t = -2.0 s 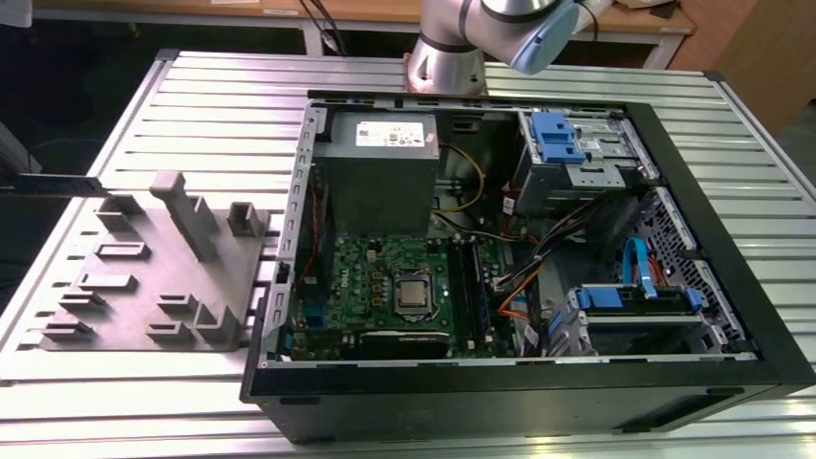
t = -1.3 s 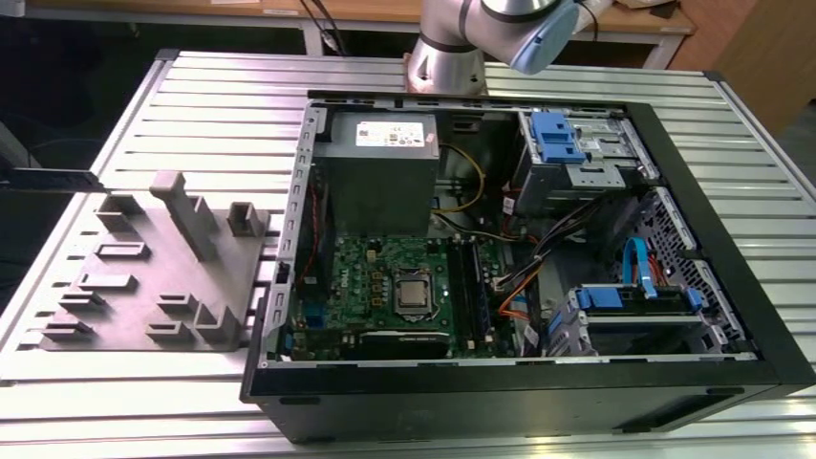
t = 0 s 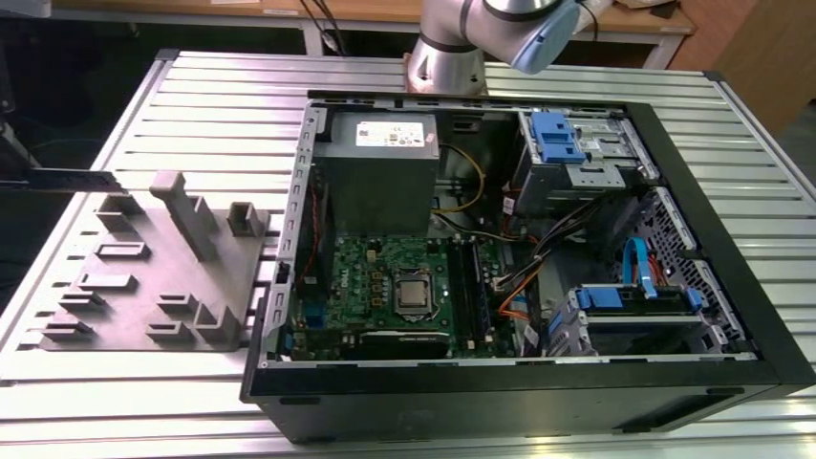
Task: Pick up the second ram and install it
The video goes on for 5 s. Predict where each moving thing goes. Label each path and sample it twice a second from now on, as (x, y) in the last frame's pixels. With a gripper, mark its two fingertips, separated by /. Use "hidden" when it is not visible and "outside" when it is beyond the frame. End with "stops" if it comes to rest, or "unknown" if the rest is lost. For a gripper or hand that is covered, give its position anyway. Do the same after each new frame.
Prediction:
dark blue RAM stick: (38, 180) (55, 180) (73, 180) (94, 181) (117, 181) (140, 181) (165, 181) (193, 181) (220, 181) (247, 181) (274, 181)
gripper: (20, 196)/(20, 196) (38, 196)/(38, 196) (56, 196)/(56, 196) (78, 195)/(78, 195) (102, 195)/(102, 195) (125, 195)/(125, 195) (152, 194)/(152, 194) (180, 194)/(180, 194) (209, 194)/(209, 194) (238, 193)/(238, 193) (265, 193)/(265, 193)

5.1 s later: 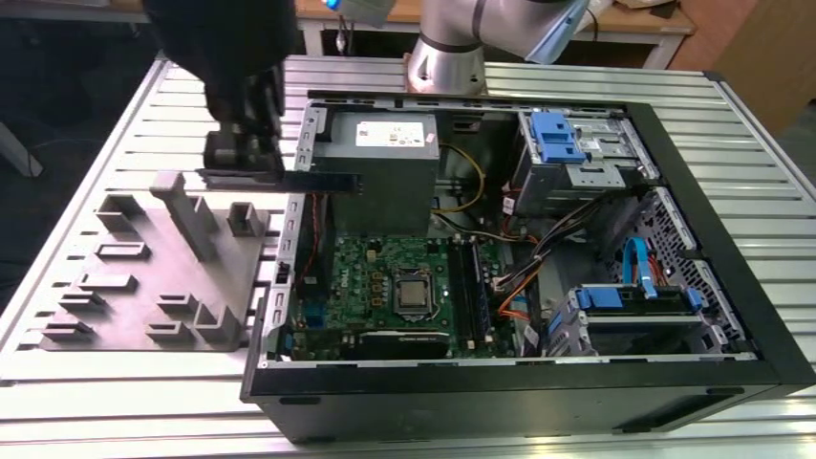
dark blue RAM stick: (279, 181) (307, 181) (334, 181) (361, 181) (390, 182) (416, 182) (442, 182) (462, 182) (469, 182) stops
gripper: (271, 193)/(271, 193) (299, 192)/(299, 192) (326, 192)/(326, 192) (354, 192)/(354, 192) (381, 191)/(381, 191) (408, 191)/(408, 191) (435, 190)/(435, 190) (454, 190)/(454, 190) (461, 190)/(461, 190) (461, 191)/(461, 191) (460, 197)/(460, 197)

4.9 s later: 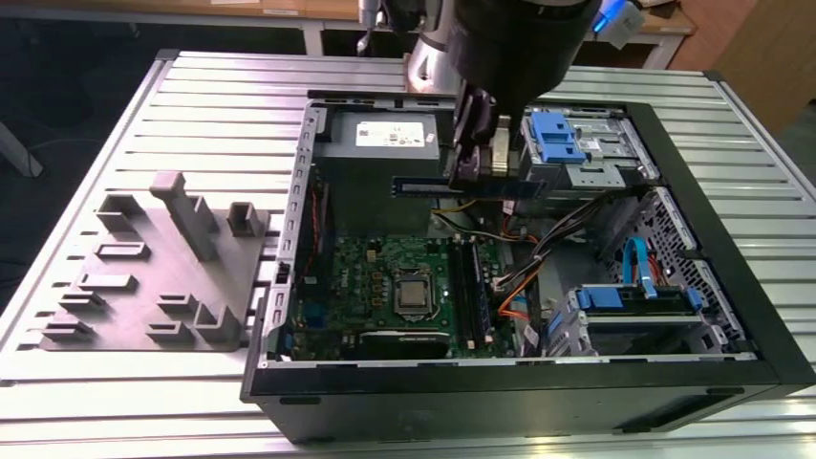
dark blue RAM stick: (468, 187) (466, 192) (465, 197) (464, 201) (462, 206) (461, 209) (460, 212) (460, 212) (459, 217) (458, 221) (458, 225)
gripper: (460, 196)/(460, 196) (459, 201)/(459, 201) (458, 205)/(458, 205) (457, 209)/(457, 209) (457, 214)/(457, 214) (456, 217)/(456, 217) (456, 219)/(456, 219) (455, 219)/(455, 219) (454, 224)/(454, 224) (453, 229)/(453, 229) (452, 233)/(452, 233)

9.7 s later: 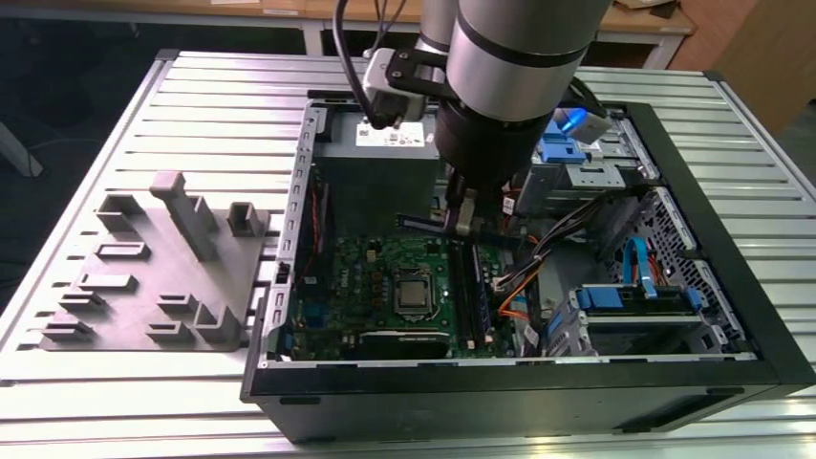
gripper: (455, 238)/(455, 238) (457, 237)/(457, 237) (459, 237)/(459, 237) (461, 237)/(461, 237) (462, 237)/(462, 237) (464, 238)/(464, 238) (466, 238)/(466, 238) (468, 239)/(468, 239) stops

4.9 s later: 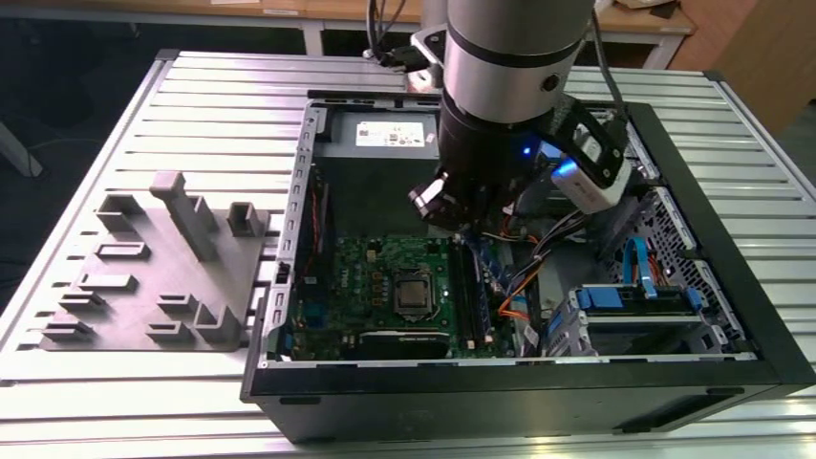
dark blue RAM stick: (468, 235) (468, 235) (468, 235) (468, 235) (468, 237) (468, 239) (468, 240) (468, 242) (468, 246) (468, 252) (468, 258)
gripper: (473, 242)/(473, 242) (474, 243)/(474, 243) (475, 245)/(475, 245) (476, 248)/(476, 248) (477, 250)/(477, 250) (478, 253)/(478, 253) (478, 254)/(478, 254) (478, 255)/(478, 255) (477, 257)/(477, 257) (475, 260)/(475, 260) (474, 265)/(474, 265)

